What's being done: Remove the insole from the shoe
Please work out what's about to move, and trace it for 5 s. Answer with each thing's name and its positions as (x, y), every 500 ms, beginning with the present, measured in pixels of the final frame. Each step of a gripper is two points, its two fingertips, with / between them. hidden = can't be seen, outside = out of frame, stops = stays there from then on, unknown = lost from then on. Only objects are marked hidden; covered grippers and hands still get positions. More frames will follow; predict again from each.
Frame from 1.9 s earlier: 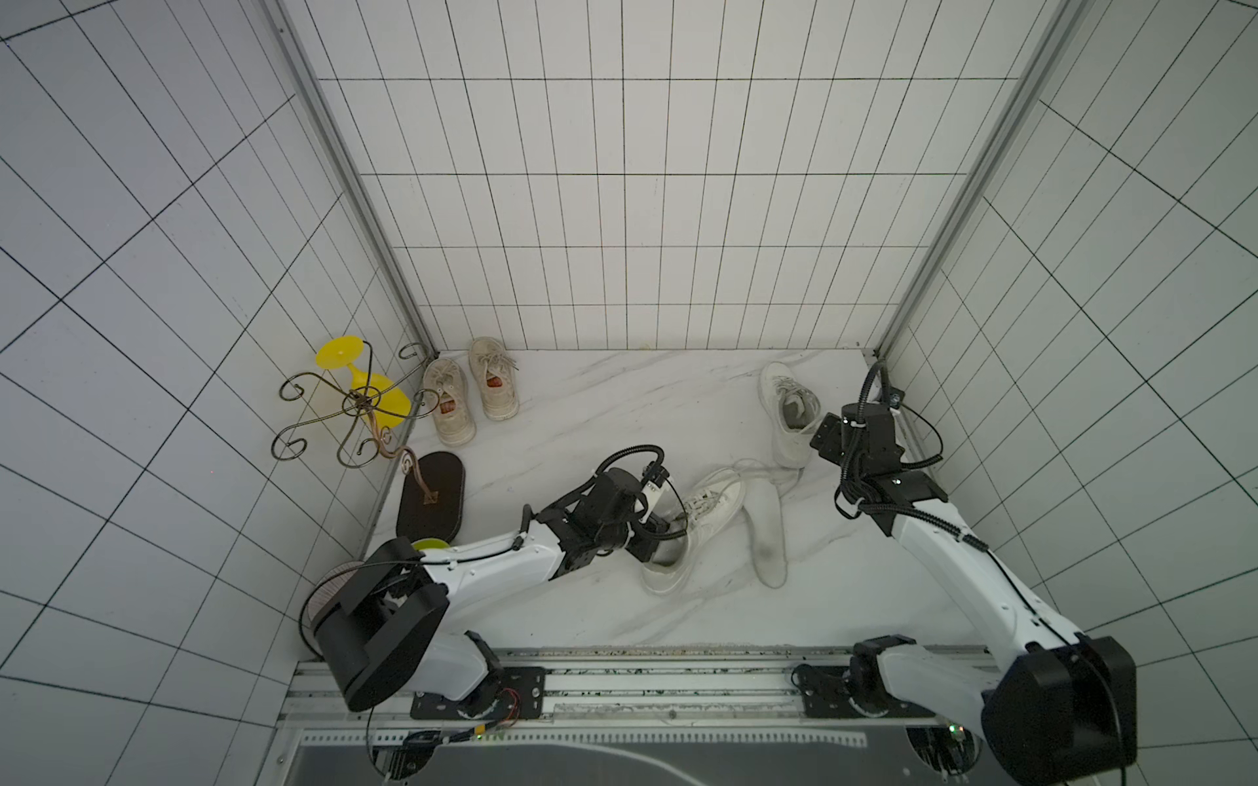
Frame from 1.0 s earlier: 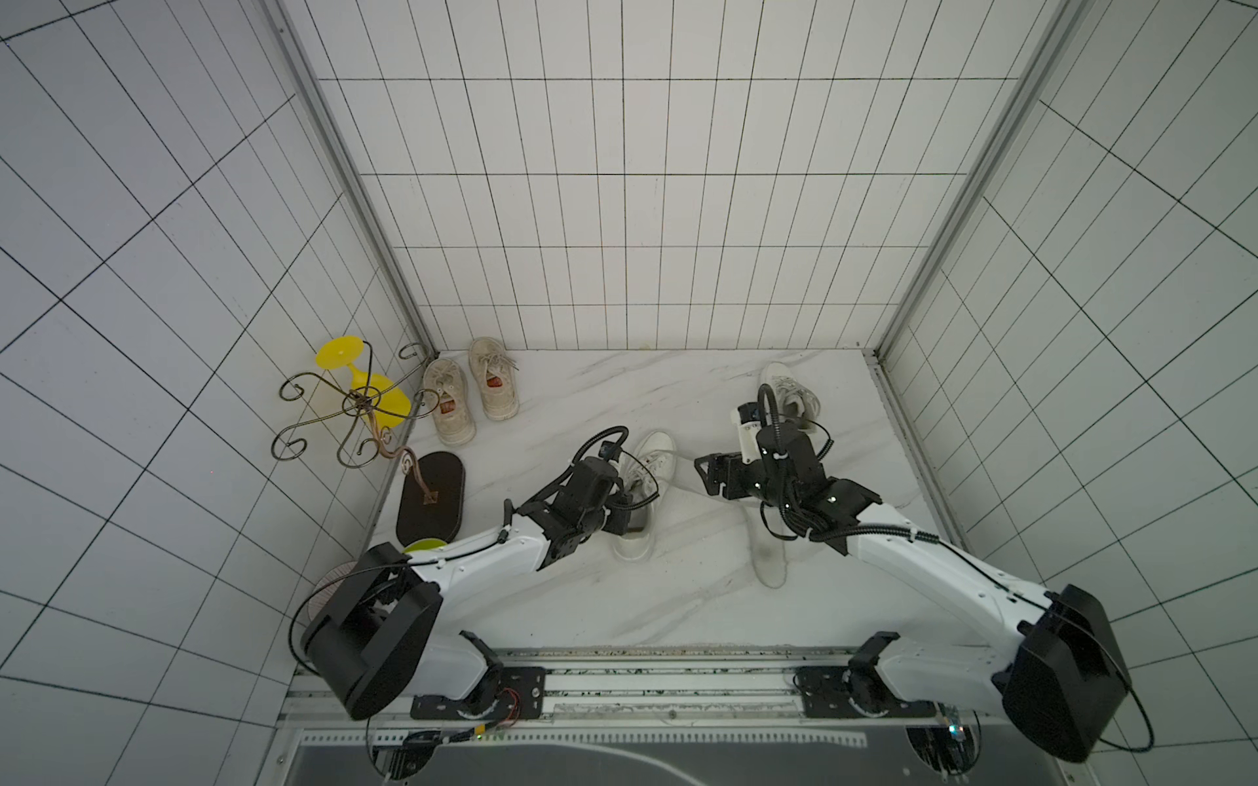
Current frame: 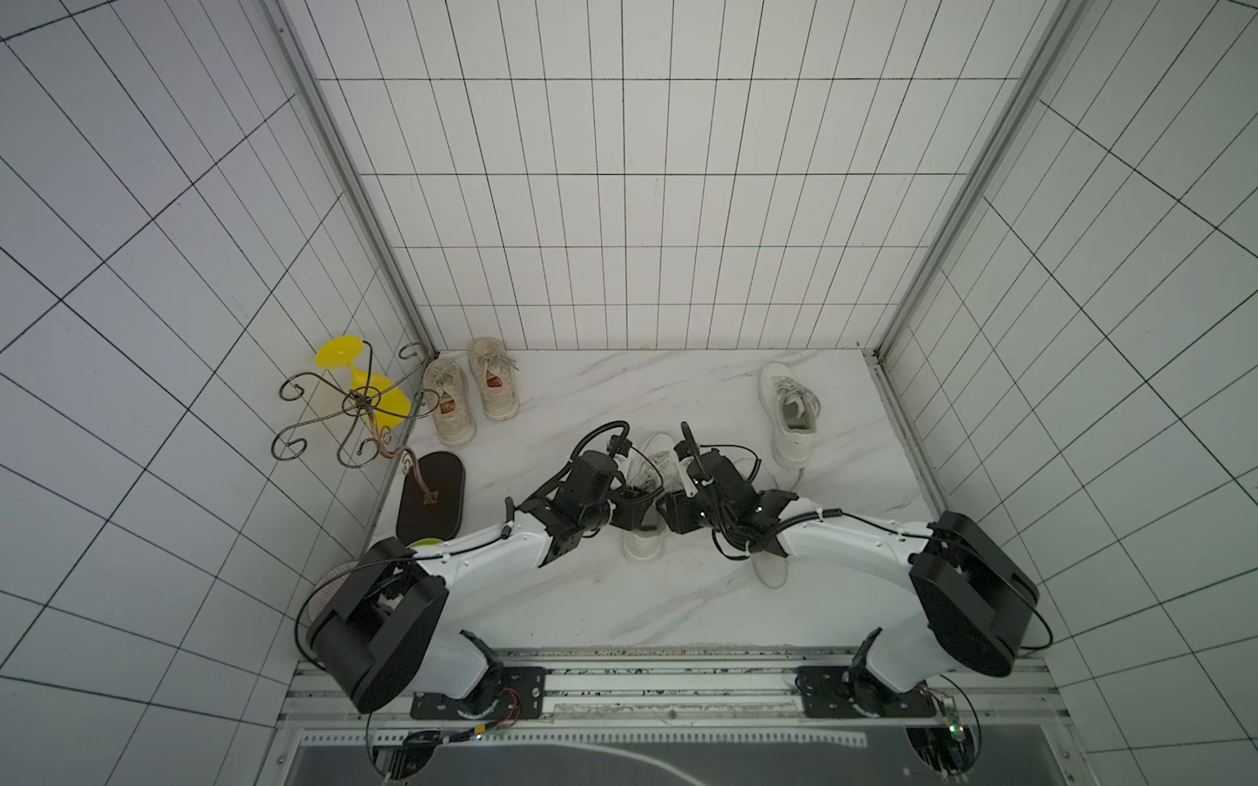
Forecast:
white sneaker: (649, 497) (657, 493) (657, 485) (660, 481) (667, 495) (668, 496) (669, 496) (673, 493) stops
white insole: (649, 503) (657, 499) (657, 491) (660, 487) (666, 501) (666, 502) (668, 501) (673, 499) stops
left gripper: (643, 515)/(635, 521) (645, 509)/(637, 515) (647, 505)/(639, 511) (647, 499)/(639, 505) (653, 511)/(645, 517) (653, 514)/(645, 519) (657, 516)/(649, 522) (666, 514)/(658, 520) (673, 506)/(665, 512) stops
right gripper: (657, 505)/(666, 523) (666, 501)/(674, 519) (670, 491)/(674, 505) (678, 485)/(684, 499) (670, 496)/(678, 512) stops

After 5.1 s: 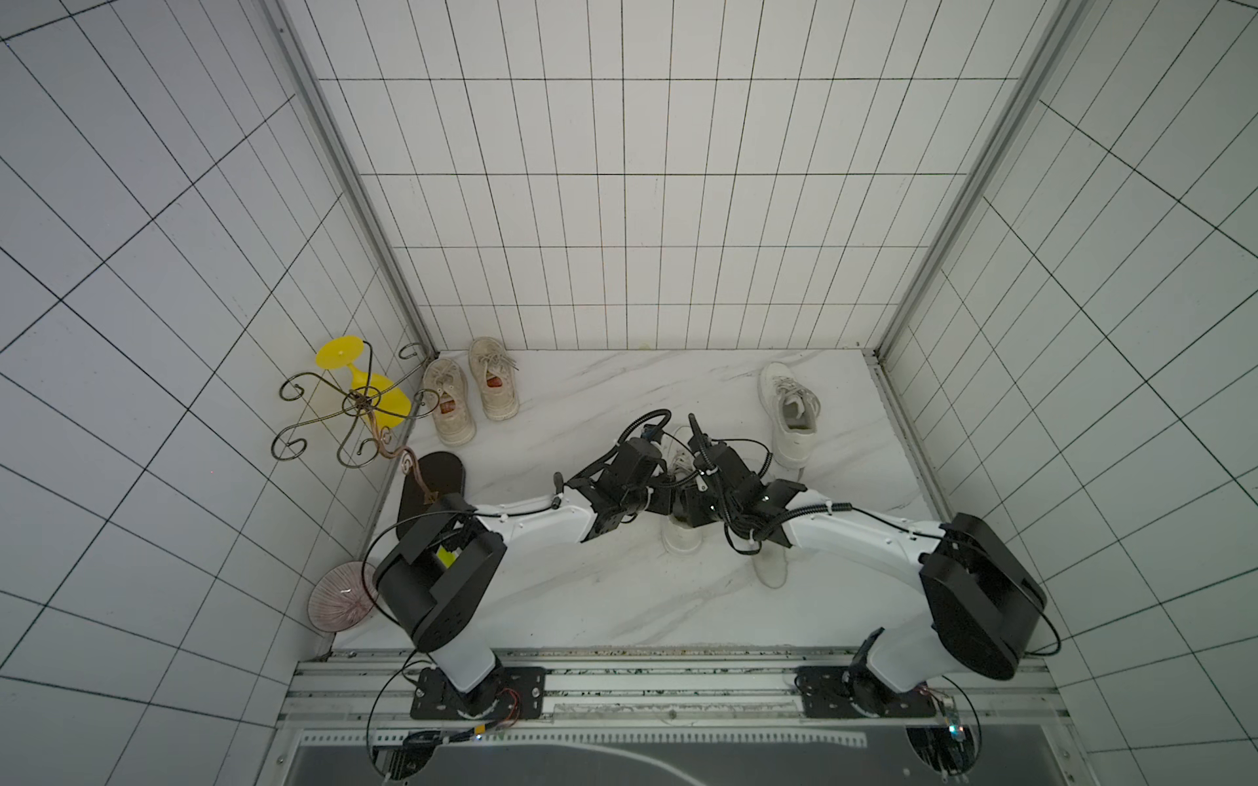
white sneaker: (680, 489) (686, 489) (679, 489) (678, 489) (680, 488) (684, 485) (662, 481) (653, 472) (667, 459) (703, 426) (735, 413)
white insole: (680, 495) (686, 495) (681, 495) (680, 495) (681, 494) (684, 489) (680, 477) (682, 468) (738, 442) (773, 455) (777, 470)
left gripper: (674, 499)/(666, 505) (676, 503)/(668, 509) (670, 505)/(662, 511) (668, 508)/(660, 514) (669, 508)/(661, 514) (672, 505)/(664, 511) (657, 493)/(649, 499) (650, 487)/(643, 492) (664, 466)/(656, 472) (701, 430)/(693, 435) (736, 420)/(728, 424)
right gripper: (672, 503)/(682, 519) (678, 501)/(686, 513) (673, 501)/(683, 511) (675, 503)/(685, 512) (680, 496)/(687, 506) (686, 493)/(692, 503) (670, 483)/(676, 491) (684, 466)/(688, 472) (746, 453)/(750, 460) (781, 469)/(785, 477) (785, 483)/(789, 491)

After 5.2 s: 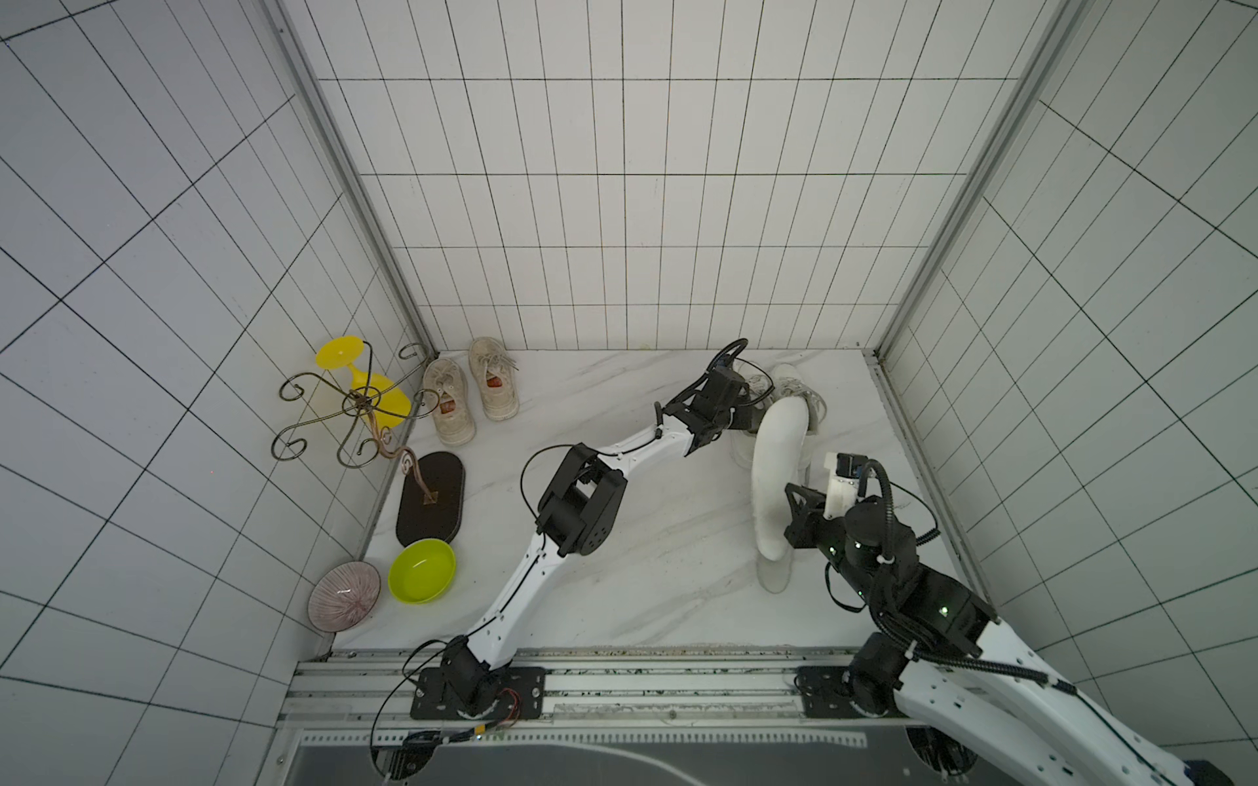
white insole: (776, 476) (765, 485) (749, 515) (723, 523) (734, 528) stops
beige sneaker with red insole: (493, 379) (493, 379) (493, 379) (493, 379) (493, 379) (493, 379) (493, 379) (493, 379) (494, 379) (509, 386) (554, 418)
left gripper: (749, 419)/(741, 422) (743, 421)/(735, 424) (759, 422)/(745, 428) (694, 383)/(680, 395) (659, 404)/(645, 417) (627, 419)/(613, 433) (573, 398)/(556, 409) (526, 383)/(507, 391) (517, 391)/(503, 396) (529, 399)/(519, 403) (570, 434)/(560, 438)
right gripper: (784, 487)/(788, 495) (774, 495)/(778, 503) (757, 521)/(761, 529) (735, 527)/(739, 534) (745, 528)/(750, 542) (751, 526)/(759, 550) (747, 519)/(758, 550) stops

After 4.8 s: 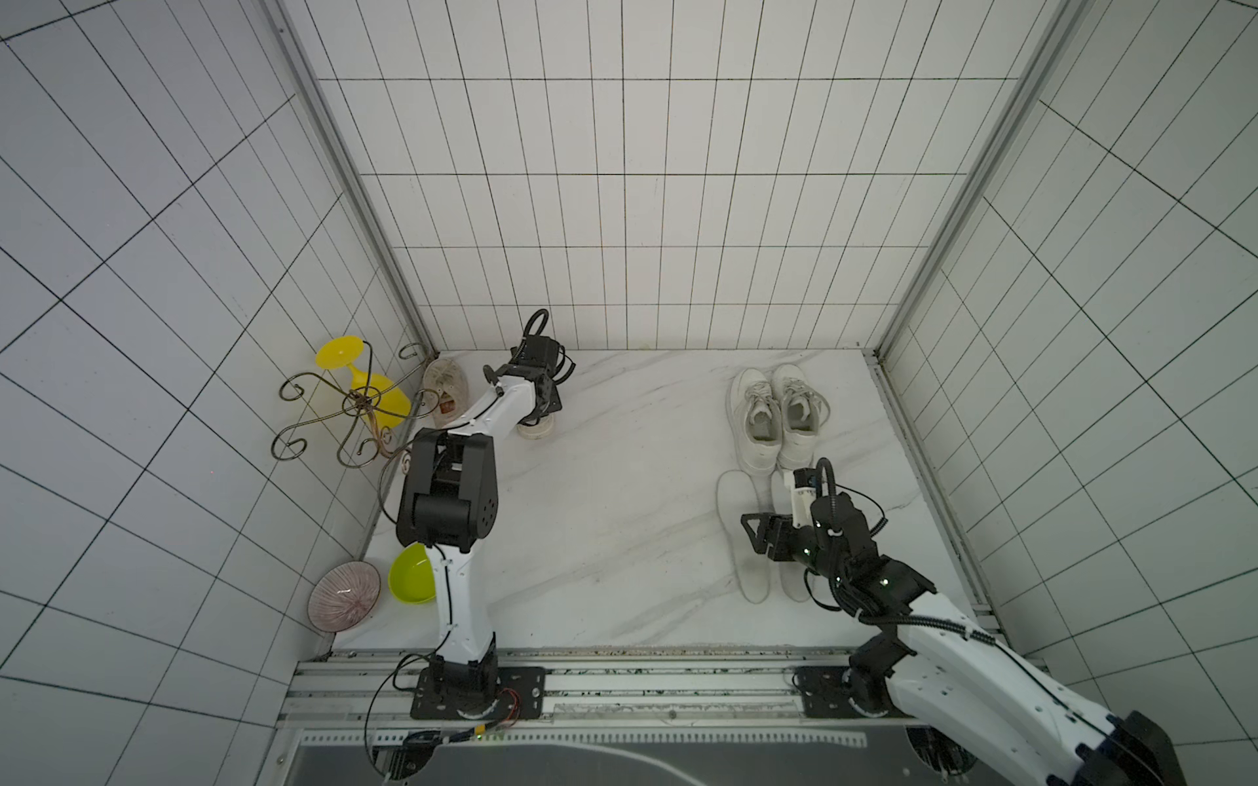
beige sneaker with red insole: (531, 395) (581, 452) (627, 509) (629, 509) (634, 507) (654, 511) (672, 521) (672, 521) (667, 518) (655, 513) (655, 513)
left gripper: (550, 409)/(541, 413) (593, 472)/(583, 477) (633, 536)/(623, 542) (630, 521)/(614, 532) (633, 520)/(622, 530) (646, 526)/(638, 532) (658, 533)/(651, 538) (658, 533)/(651, 538) (652, 530)/(644, 536) (637, 523)/(629, 529) (637, 523)/(629, 529)
right gripper: (741, 517)/(755, 550) (735, 519)/(749, 551) (729, 521)/(743, 552) (724, 525)/(740, 556) (712, 527)/(728, 558) (699, 522)/(715, 550) (694, 516)/(709, 543) (694, 515)/(707, 538) (696, 512)/(705, 530) (700, 505)/(704, 515) (708, 497)/(712, 507)

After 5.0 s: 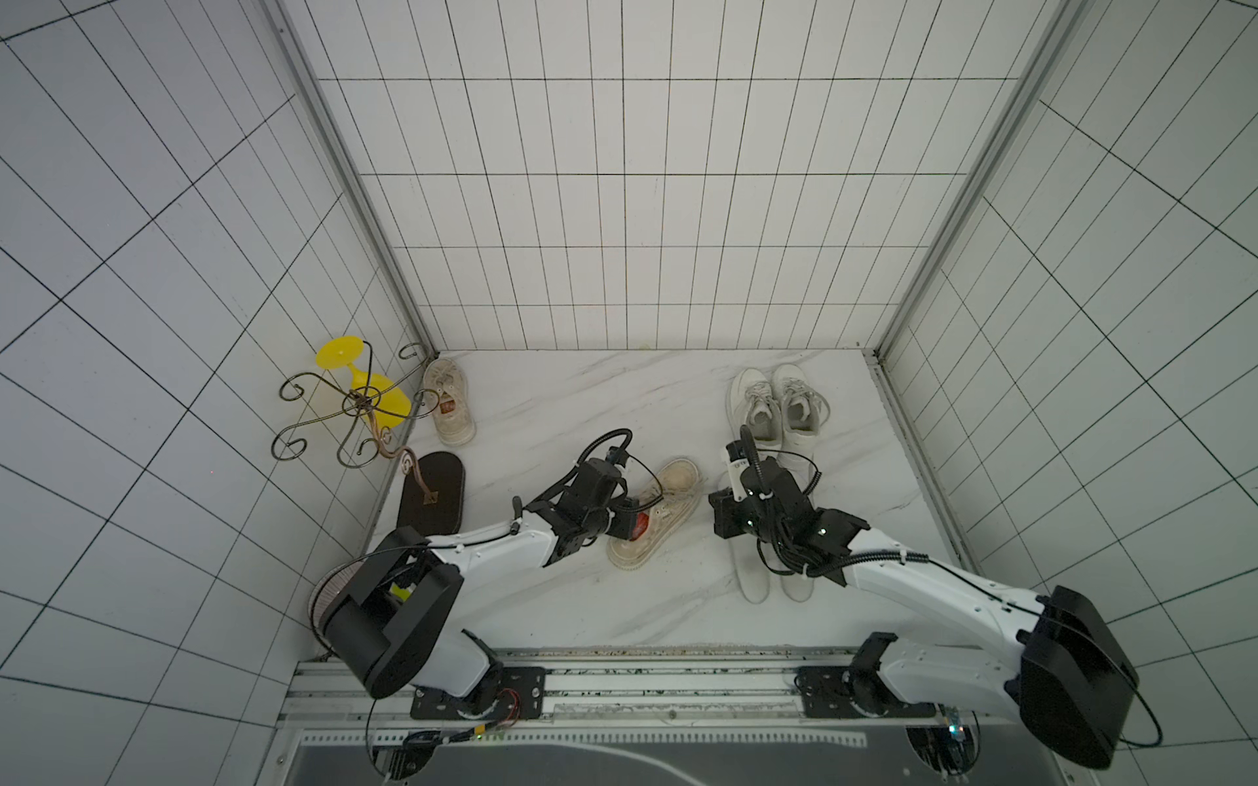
beige sneaker with red insole: (655, 513) (653, 509) (648, 507) (656, 513) (660, 521) (664, 527) (667, 530) (675, 526) (676, 523) (674, 531) (675, 533)
left gripper: (637, 523)/(629, 529) (637, 521)/(629, 527) (634, 519)/(626, 525) (644, 530)/(636, 535) (648, 538)/(640, 544) (650, 543)/(642, 549) (655, 549)/(647, 555) stops
right gripper: (708, 497)/(712, 507) (735, 483)/(739, 491) (774, 476)/(773, 496) (729, 497)/(738, 523) (701, 510)/(713, 536) (690, 511)/(702, 536) (691, 503)/(700, 527) (692, 487)/(695, 511) (692, 476)/(694, 502) (691, 481)/(693, 506) (716, 477)/(716, 496)

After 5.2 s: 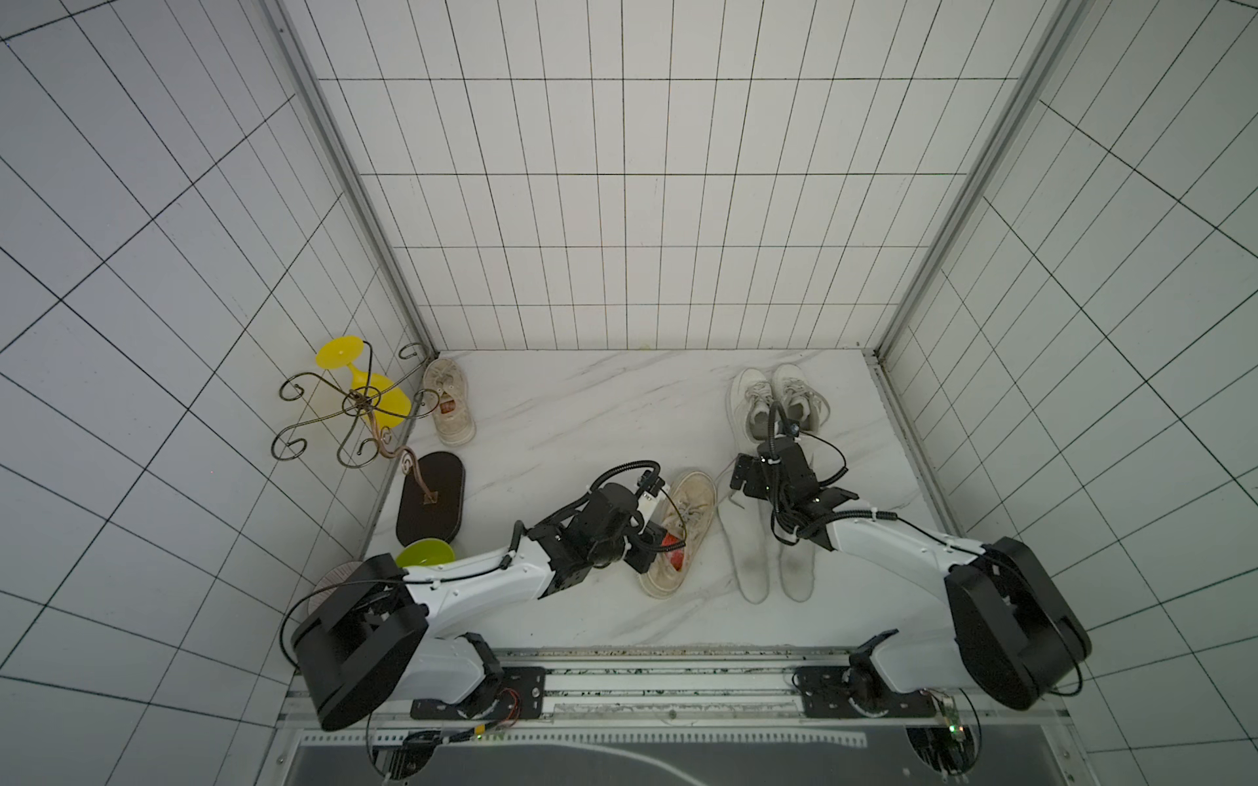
beige sneaker with red insole: (676, 533) (663, 526) (641, 513) (635, 507) (645, 515) (648, 510) (649, 502) (651, 493) (649, 502) (648, 510) (647, 515)
left gripper: (658, 552)/(651, 558) (648, 545)/(640, 550) (627, 533)/(619, 538) (625, 531)/(617, 536) (632, 532)/(624, 538) (632, 528)/(624, 534) (632, 522)/(624, 528) (631, 517)/(623, 523) (633, 521)/(625, 526) stops
right gripper: (733, 472)/(731, 487) (723, 464)/(725, 487) (694, 466)/(704, 497) (647, 525)/(658, 548) (645, 516)/(655, 535) (654, 509)/(662, 526) (667, 503)/(671, 519) (676, 495)/(680, 511) (666, 509)/(672, 524) (657, 522)/(663, 537) (651, 531)/(658, 544)

